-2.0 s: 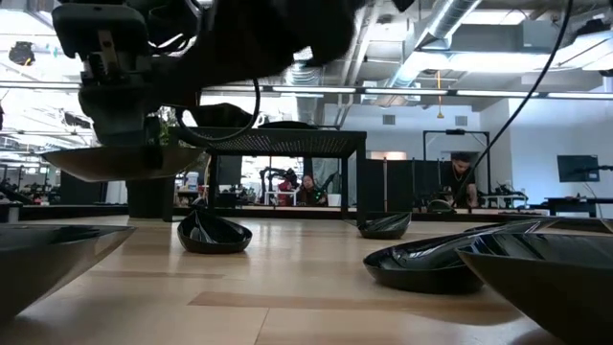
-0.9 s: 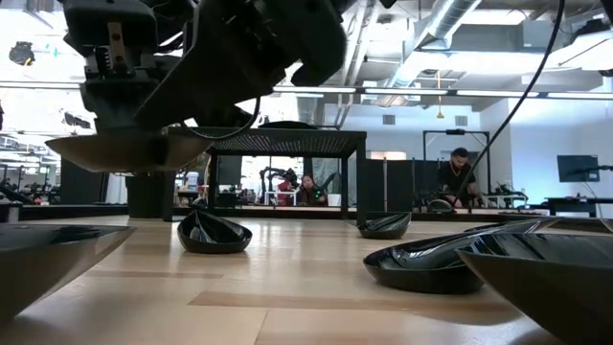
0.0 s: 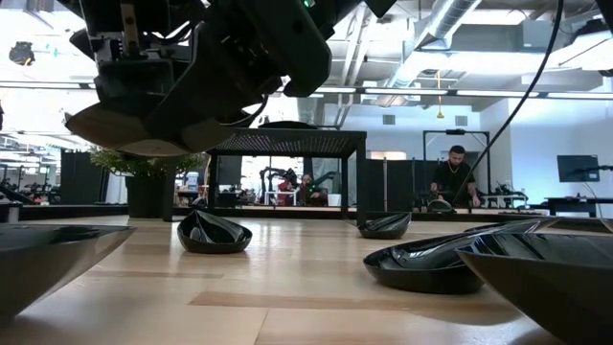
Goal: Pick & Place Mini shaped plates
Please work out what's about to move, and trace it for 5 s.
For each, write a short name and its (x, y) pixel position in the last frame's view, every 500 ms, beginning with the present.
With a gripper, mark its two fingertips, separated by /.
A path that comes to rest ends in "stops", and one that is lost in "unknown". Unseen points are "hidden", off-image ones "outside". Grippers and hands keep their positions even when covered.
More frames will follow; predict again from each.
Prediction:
black leaf-shaped plate: (151, 129) (144, 120) (237, 82) (280, 86) (289, 97) (288, 122) (288, 127) (288, 127) (288, 127) (288, 127) hidden
robot's left gripper: (157, 147)/(156, 140) (182, 113)/(179, 93) outside outside outside outside outside outside outside outside outside
robot's right gripper: (153, 131)/(153, 131) (140, 117)/(140, 117) (233, 88)/(233, 87) (278, 81)/(279, 80) (280, 101)/(281, 101) (273, 98)/(276, 97) (279, 49)/(279, 52) (277, 2)/(274, 15) outside outside/(17, 2) (7, 201)/(11, 188)

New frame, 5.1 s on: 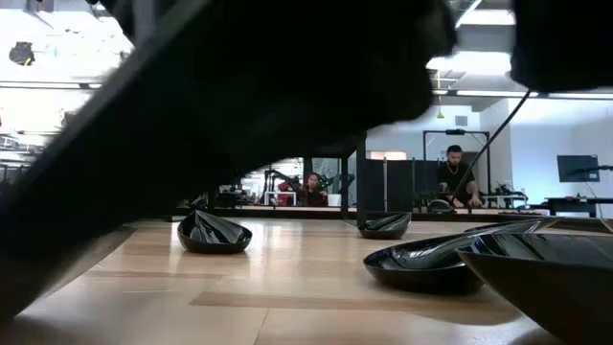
black leaf-shaped plate: (34, 264) (35, 263) (67, 259) (114, 109) (283, 73) (293, 94) (291, 109) (290, 124) stops
black leaf-shaped plate: (565, 283) (565, 283) (565, 283) (565, 283) (565, 283) (565, 283) (565, 283) (565, 283) (559, 282) (552, 281) (546, 278)
robot's right gripper: (4, 229)/(7, 209) (50, 317)/(39, 279) (21, 264)/(20, 262) (135, 31)/(134, 31) (279, 62)/(279, 62) (284, 88)/(284, 88) (278, 85)/(280, 85) (275, 6)/(273, 15) outside outside outside

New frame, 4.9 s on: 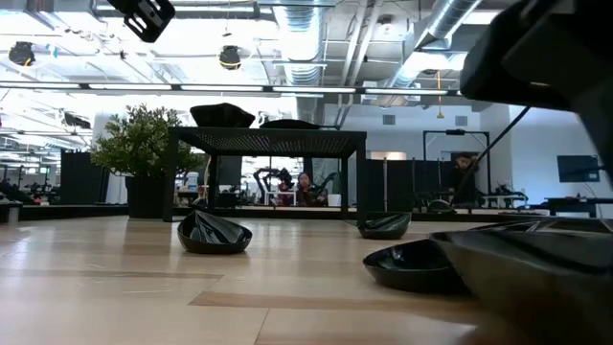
black leaf-shaped plate: (546, 280) (546, 273) (326, 67) (291, 75) (294, 106) (292, 119) (289, 124) stops
robot's right gripper: outside outside outside (265, 64)/(265, 64) (280, 103)/(280, 103) (279, 105)/(279, 105) (275, 99)/(281, 99) outside (447, 80)/(445, 88) (571, 167)/(574, 168) outside

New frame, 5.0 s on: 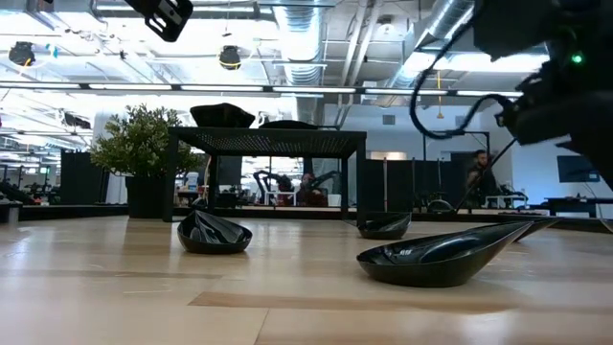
black leaf-shaped plate: (609, 226) (609, 226) (511, 152) (414, 79) (340, 85) (294, 94) (292, 108) (290, 123) stops
robot's right gripper: outside outside outside (411, 56)/(411, 56) (301, 29)/(301, 29) (296, 105)/(296, 105) (296, 106)/(297, 103) (305, 94)/(305, 94) (404, 179)/(398, 176) (404, 222)/(398, 219) (392, 230)/(386, 226)

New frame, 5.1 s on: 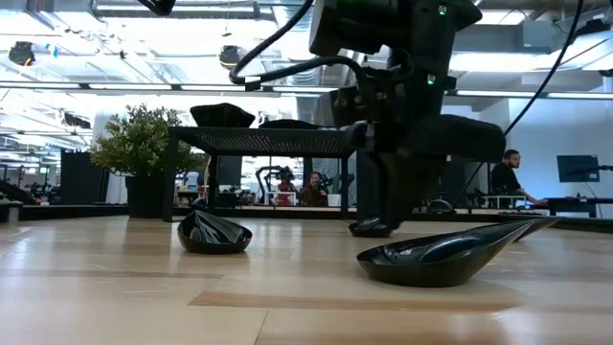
black teardrop dish: (374, 226) (374, 226) (374, 226) (368, 180) (361, 134) (352, 112) (343, 123) (336, 129) stops
robot's right gripper: (387, 229)/(381, 225) (382, 228)/(376, 225) (384, 229)/(378, 226) (385, 258)/(379, 253) (371, 221)/(371, 221) (345, 101)/(345, 101) (341, 125)/(340, 125) (344, 130)/(340, 128) (337, 110)/(334, 108) (457, 94)/(452, 98) (511, 194)/(496, 190)

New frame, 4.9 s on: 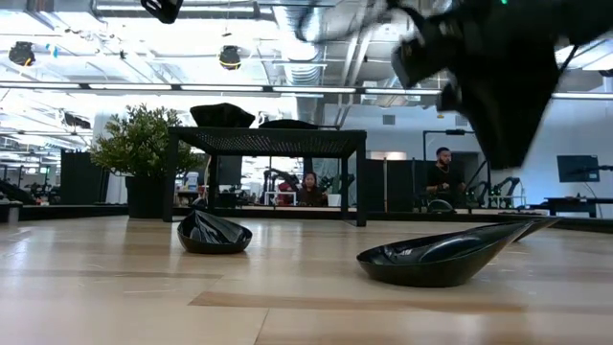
black teardrop dish: (508, 231) (508, 231) (506, 232) (399, 162) (336, 105) (335, 119) (335, 123) (335, 126) stops
robot's right gripper: (511, 173)/(497, 174) (504, 233)/(493, 227) (494, 246)/(492, 245) (364, 133)/(364, 133) (333, 107)/(333, 107) (335, 118)/(334, 118) (332, 115)/(330, 115) (344, 92)/(341, 96) (402, 25)/(385, 55) (440, 141)/(404, 163) (453, 294)/(411, 285)

